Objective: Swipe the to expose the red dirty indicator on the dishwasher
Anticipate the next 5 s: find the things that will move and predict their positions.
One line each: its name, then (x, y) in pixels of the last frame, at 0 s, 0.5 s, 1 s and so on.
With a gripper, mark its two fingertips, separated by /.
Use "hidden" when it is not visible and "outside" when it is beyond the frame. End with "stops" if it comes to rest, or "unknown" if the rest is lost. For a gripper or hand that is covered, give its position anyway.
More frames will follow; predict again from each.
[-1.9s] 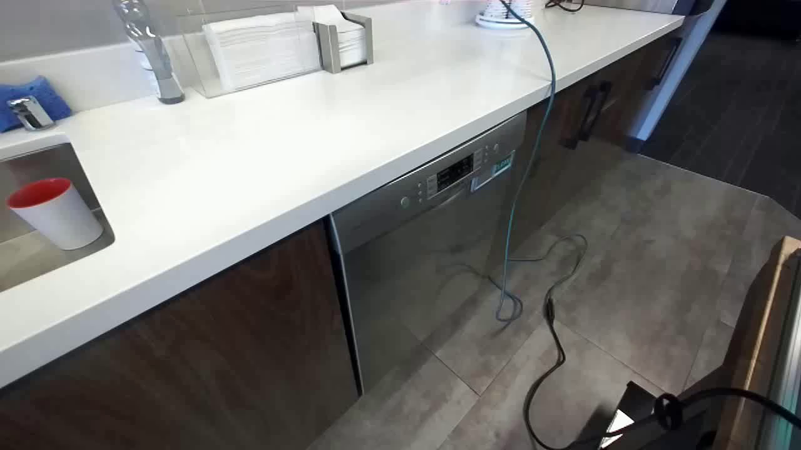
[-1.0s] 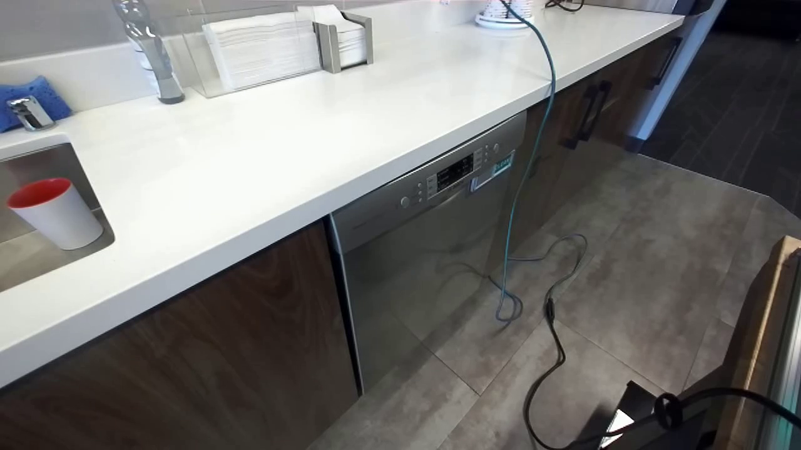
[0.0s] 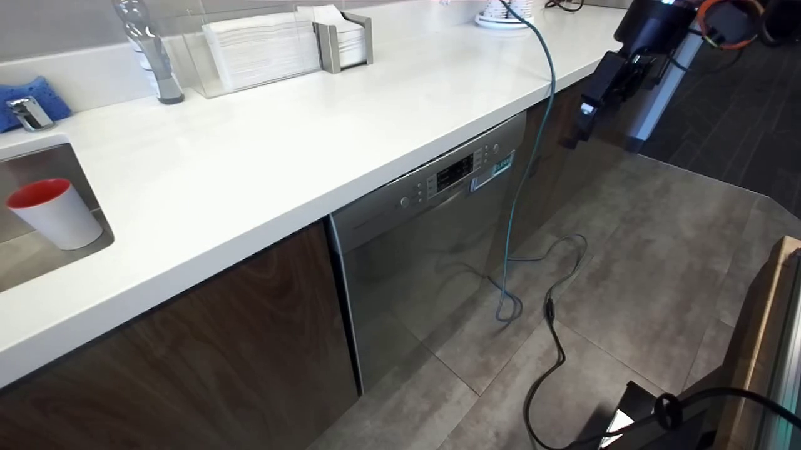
gripper: (601, 121)/(580, 127) (569, 138)/(549, 143) (566, 144)/(546, 148) (565, 149)/(545, 154) (551, 156)/(532, 166) (535, 155)/(517, 166) (524, 164)/(506, 175) (511, 164)/(497, 172) (503, 168)/(489, 176) (496, 176)/(491, 179) (496, 177)/(496, 177)

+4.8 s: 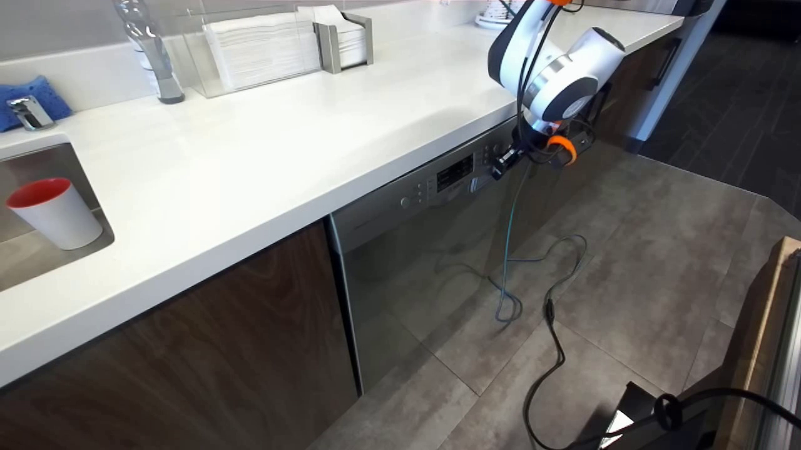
gray indicator slider: (483, 177) (484, 177) (487, 175) (492, 171) (500, 167) stops
gripper: (496, 177)/(496, 177) (496, 177)/(496, 177) (498, 175)/(498, 175) (502, 172)/(501, 173) (509, 168)/(509, 168) (511, 166)/(511, 166) (522, 160)/(512, 164) (537, 151)/(515, 160) (550, 160)/(527, 171) (556, 155)/(533, 167) (561, 154)/(541, 169)

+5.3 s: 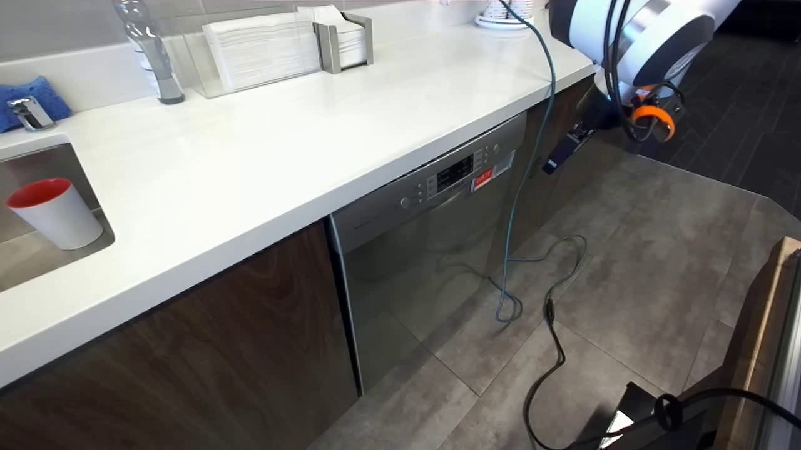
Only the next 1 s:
gripper: (566, 152)/(546, 170) (561, 147)/(542, 167) (561, 137)/(541, 159)

